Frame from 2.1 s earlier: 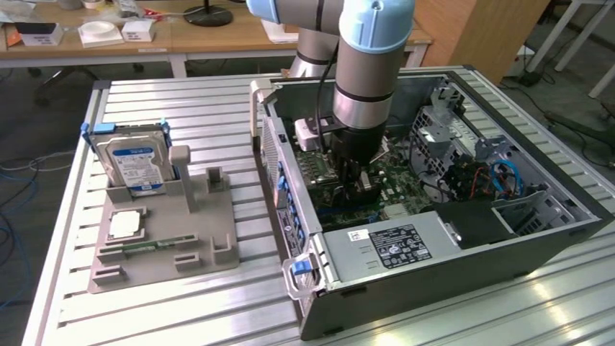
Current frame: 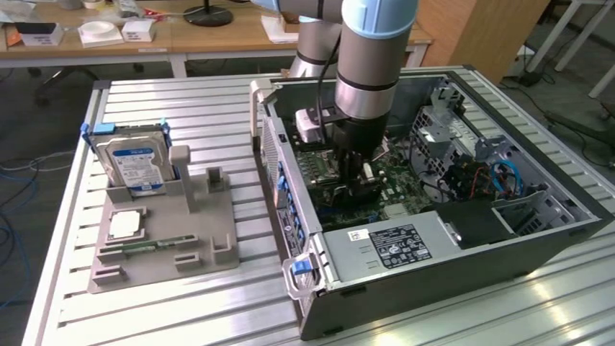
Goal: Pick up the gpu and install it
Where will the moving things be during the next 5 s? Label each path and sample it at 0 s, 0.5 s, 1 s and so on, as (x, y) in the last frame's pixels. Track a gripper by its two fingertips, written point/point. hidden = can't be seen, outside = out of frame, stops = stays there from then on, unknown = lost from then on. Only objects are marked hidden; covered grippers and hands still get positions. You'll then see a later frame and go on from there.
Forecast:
gripper: (344, 187)/(350, 200) (345, 182)/(352, 196) (347, 178)/(353, 192) (347, 181)/(352, 190) (350, 185)/(350, 185) (350, 185)/(350, 185) (350, 185)/(350, 185) (350, 185)/(350, 185) (346, 186)/(346, 186) (341, 187)/(341, 187) (334, 188)/(334, 188)

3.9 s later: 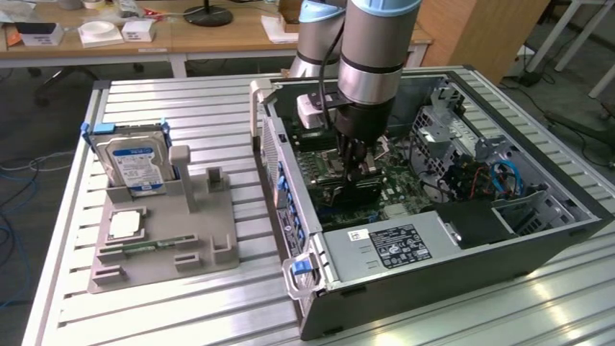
gripper: (348, 186)/(348, 186) (342, 187)/(342, 187) (335, 188)/(335, 188) (331, 189)/(331, 189) (325, 188)/(325, 188) (315, 187)/(315, 187) (307, 184)/(307, 184) (306, 180)/(306, 180) (304, 179)/(304, 179) stops

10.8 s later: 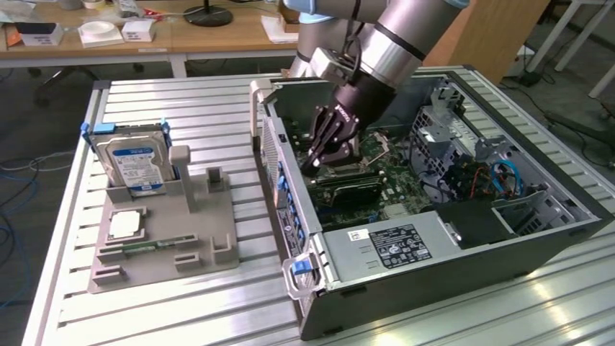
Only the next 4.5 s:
gripper: (308, 175)/(308, 176) (305, 177)/(306, 177) (306, 179)/(306, 179) (304, 182)/(304, 183) (307, 182)/(307, 182) (311, 183)/(311, 183) (313, 189)/(314, 189) (313, 192)/(313, 193) (312, 195)/(312, 195) (309, 196)/(309, 196)

